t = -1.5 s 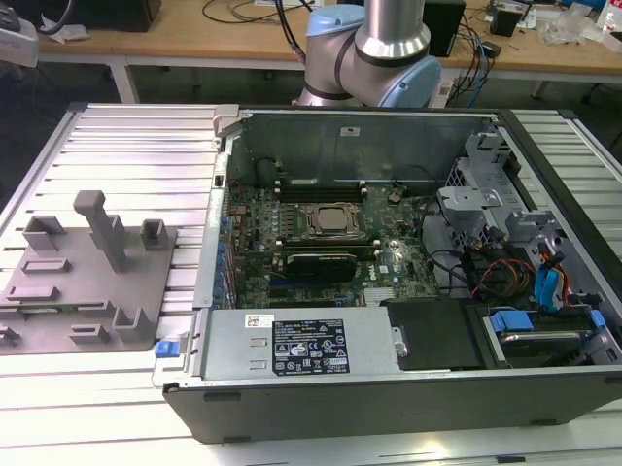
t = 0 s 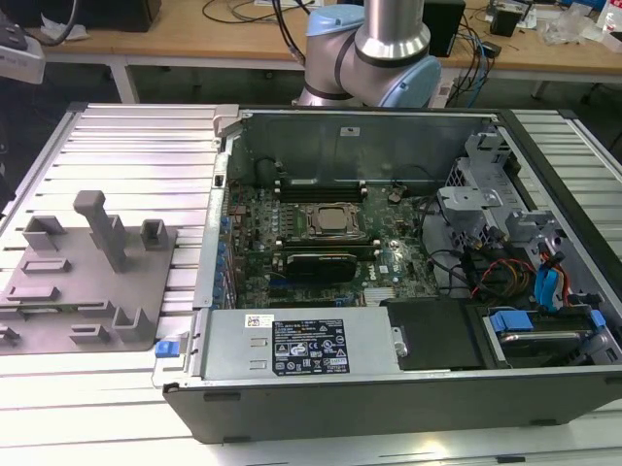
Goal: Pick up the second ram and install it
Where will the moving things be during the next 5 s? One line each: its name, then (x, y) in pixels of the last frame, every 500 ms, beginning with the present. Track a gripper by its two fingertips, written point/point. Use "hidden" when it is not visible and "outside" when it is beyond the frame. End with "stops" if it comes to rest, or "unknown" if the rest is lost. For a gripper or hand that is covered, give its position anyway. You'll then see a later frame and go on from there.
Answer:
black robot gripper: (0, 219)/(11, 198) (2, 224)/(13, 204) (4, 228)/(15, 208) (5, 232)/(17, 211) (7, 237)/(19, 215) (10, 241)/(21, 219) (12, 244)/(23, 223) (14, 248)/(25, 227) (16, 251)/(27, 230) (18, 255)/(29, 233) (20, 258)/(30, 236)

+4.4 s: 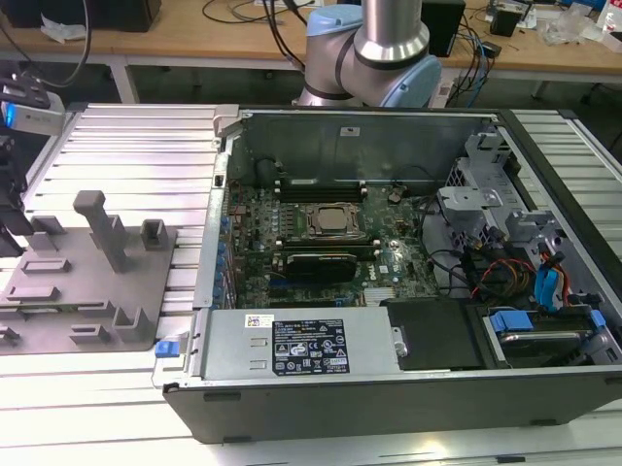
black robot gripper: (17, 254)/(28, 233) (19, 257)/(30, 235) (21, 261)/(32, 239) (24, 266)/(34, 244) (26, 271)/(37, 249) (28, 276)/(39, 254) (31, 281)/(42, 260) (35, 287)/(45, 266) (38, 293)/(48, 272) (42, 299)/(52, 279) (45, 305)/(55, 284)

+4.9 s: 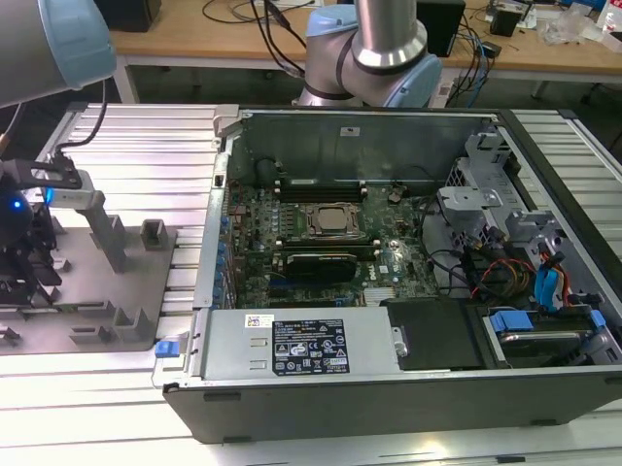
green RAM stick: (51, 308) (51, 308) (51, 308) (51, 308) (51, 308) (51, 308) (52, 308) (52, 308) (50, 306) (48, 303) (45, 297)
black robot gripper: (45, 304)/(54, 283) (46, 307)/(55, 287) (47, 310)/(55, 291) (48, 313)/(56, 295) (49, 317)/(56, 299) (51, 313)/(55, 303) (52, 311)/(54, 306) (52, 311)/(54, 306) (51, 308)/(52, 303) (48, 305)/(50, 300) (43, 298)/(45, 294)

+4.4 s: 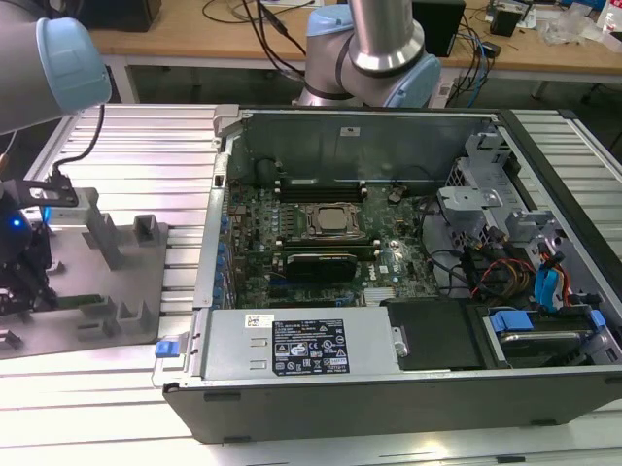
green RAM stick: (49, 304) (46, 298) (42, 292) (39, 285) (34, 277) (28, 268) (25, 255) (22, 242) (21, 229) (19, 214) (14, 199)
black robot gripper: (49, 306)/(51, 301) (44, 300)/(46, 295) (39, 294)/(41, 289) (34, 287)/(36, 283) (27, 279)/(29, 274) (19, 271)/(21, 266) (9, 259)/(11, 254) (1, 249)/(3, 244) outside outside outside

